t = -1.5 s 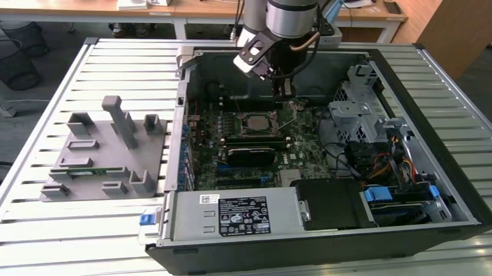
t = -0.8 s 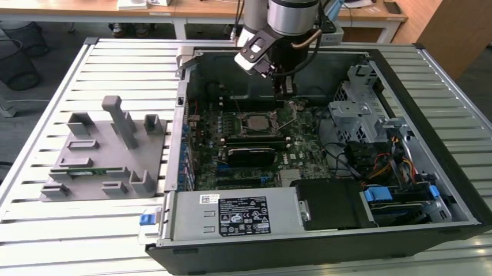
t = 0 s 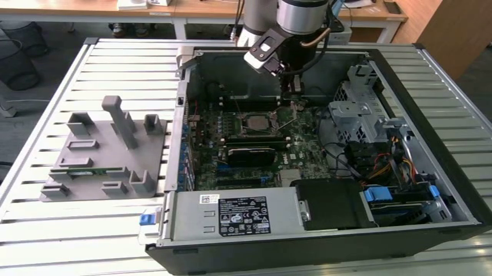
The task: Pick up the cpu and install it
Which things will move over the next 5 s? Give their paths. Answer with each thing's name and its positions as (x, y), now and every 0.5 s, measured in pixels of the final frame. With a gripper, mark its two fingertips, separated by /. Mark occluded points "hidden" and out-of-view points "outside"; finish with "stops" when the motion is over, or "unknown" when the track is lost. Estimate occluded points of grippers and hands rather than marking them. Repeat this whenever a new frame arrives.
gripper: (285, 108)/(284, 108) (287, 109)/(287, 108) (291, 109)/(291, 109) (294, 108)/(294, 108) (296, 107)/(296, 107) (298, 108)/(298, 108) (301, 108)/(300, 108) (301, 109)/(301, 109) (300, 111)/(300, 111) (299, 112)/(299, 112) (296, 112)/(296, 112)

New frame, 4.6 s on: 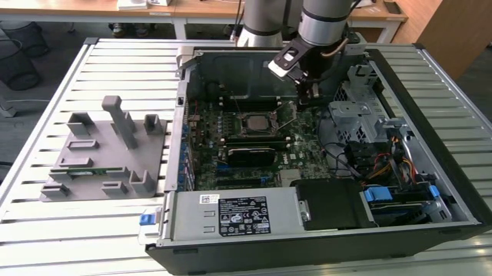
metal CPU socket load plate: (286, 115) (284, 115) (283, 114) (281, 114) (279, 113) (277, 113) (275, 113) (273, 113) (270, 113) (268, 114) (265, 114)
gripper: (298, 112)/(298, 112) (296, 112)/(296, 112) (295, 112)/(294, 112) (291, 112)/(291, 112) (288, 112)/(288, 112) (284, 113)/(284, 113) (280, 113)/(280, 113) (277, 114)/(277, 113) (271, 114)/(271, 114) (265, 115)/(265, 115) (263, 116)/(263, 116)

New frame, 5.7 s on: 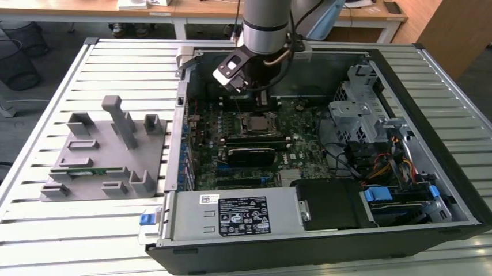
gripper: (256, 118)/(256, 118) (251, 119)/(251, 119) (249, 120)/(249, 120) stops

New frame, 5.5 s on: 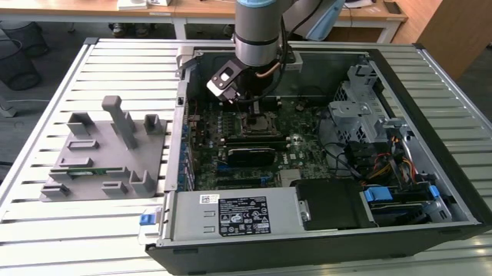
gripper: (251, 125)/(251, 125) (252, 125)/(252, 125) (254, 124)/(254, 124) (254, 123)/(254, 123) (256, 123)/(256, 123) (257, 123)/(257, 123) (258, 123)/(258, 123) (258, 122)/(258, 122) (258, 121)/(258, 121) (259, 118)/(259, 117) (259, 114)/(259, 114)

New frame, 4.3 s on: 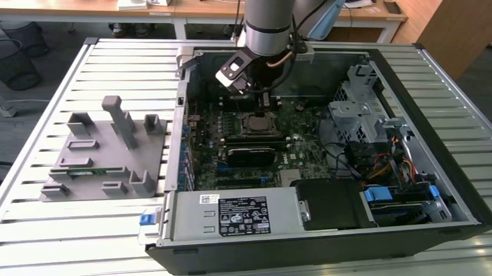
gripper: (258, 119)/(258, 119) (259, 116)/(259, 116) (259, 111)/(259, 111) (260, 107)/(260, 107) (261, 104)/(260, 104) stops

